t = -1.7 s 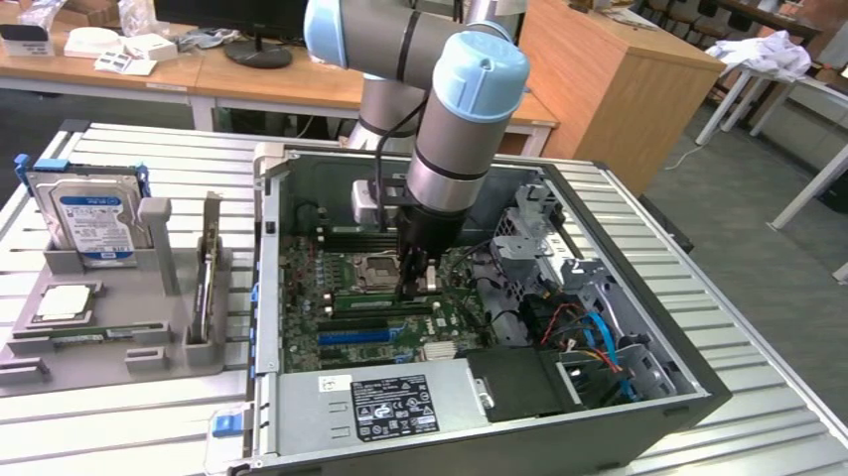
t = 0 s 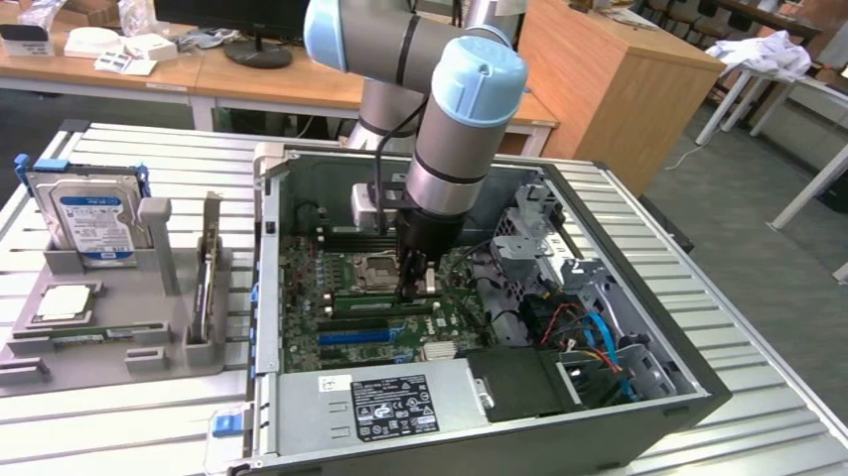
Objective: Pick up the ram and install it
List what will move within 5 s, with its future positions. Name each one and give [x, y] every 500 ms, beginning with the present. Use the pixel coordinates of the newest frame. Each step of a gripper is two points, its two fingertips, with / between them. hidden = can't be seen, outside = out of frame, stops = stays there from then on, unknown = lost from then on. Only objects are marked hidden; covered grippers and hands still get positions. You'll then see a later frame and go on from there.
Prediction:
gripper: [402, 301]/[402, 302] [401, 299]/[403, 305] [400, 295]/[404, 308] [401, 293]/[404, 307] [402, 289]/[405, 303] [403, 287]/[406, 300] stops

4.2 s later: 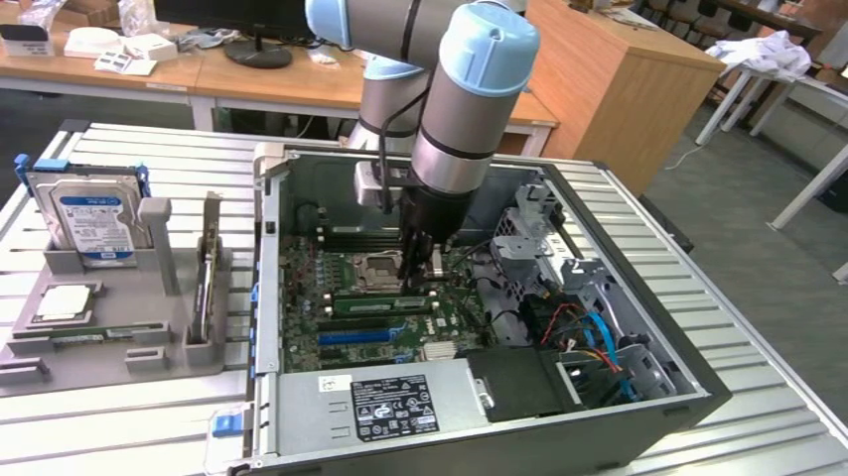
gripper: [404, 281]/[408, 294] [404, 281]/[408, 294] [404, 281]/[408, 294] [406, 277]/[409, 290] [407, 271]/[411, 285] [409, 265]/[412, 279] [410, 259]/[414, 273] [412, 253]/[416, 267] [414, 246]/[418, 259] [416, 240]/[420, 253] [418, 234]/[422, 247]

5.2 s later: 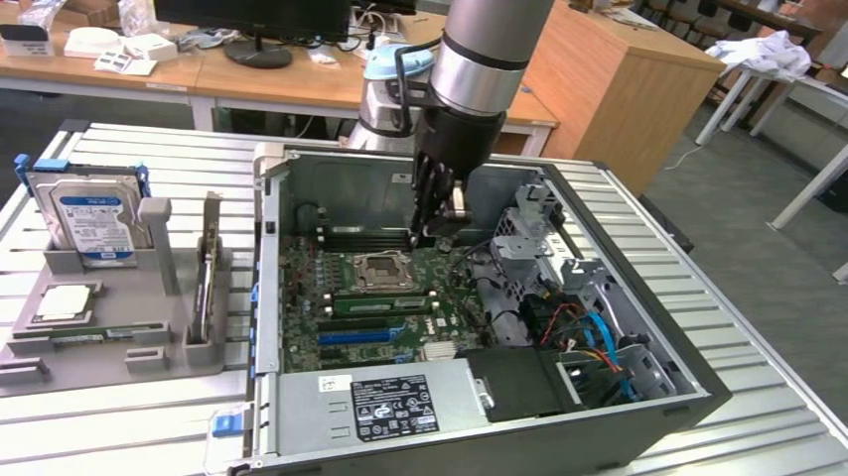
gripper: [418, 232]/[422, 246] [418, 232]/[422, 245] [418, 232]/[422, 245] [418, 232]/[422, 245] [420, 238]/[420, 239] [424, 238]/[424, 239] [433, 239]/[434, 239] [441, 239]/[442, 239] stops

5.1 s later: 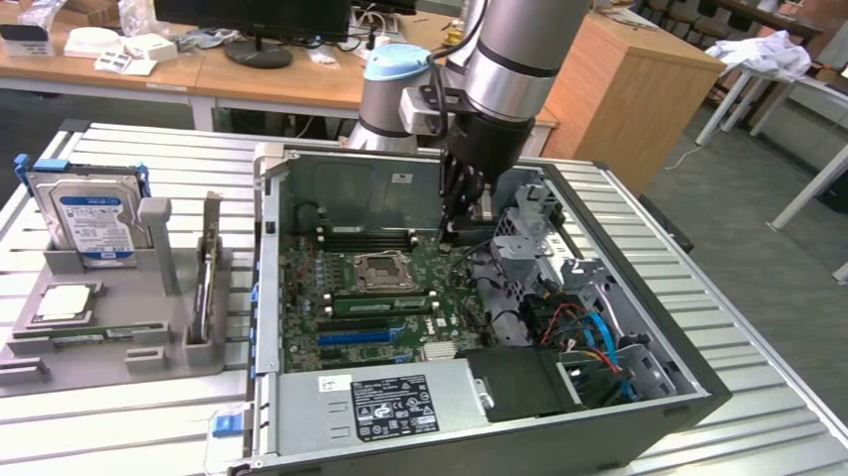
gripper: [445, 240]/[445, 240] [445, 241]/[445, 241] [445, 243]/[445, 243] [446, 244]/[446, 244] [446, 245]/[446, 246] [446, 247]/[446, 247] [445, 249]/[445, 249] [445, 251]/[445, 251] [444, 253]/[444, 253] stops

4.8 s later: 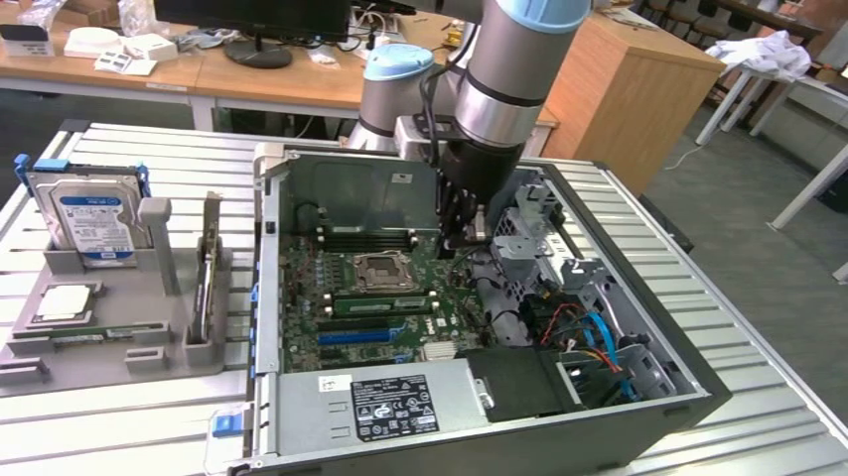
gripper: [443, 257]/[443, 257] [442, 260]/[442, 260] [441, 262]/[441, 263] [440, 265]/[440, 265] [439, 267]/[439, 267] [438, 269]/[439, 269] [438, 271]/[438, 271] [437, 273]/[437, 273] [436, 275]/[436, 276] stops

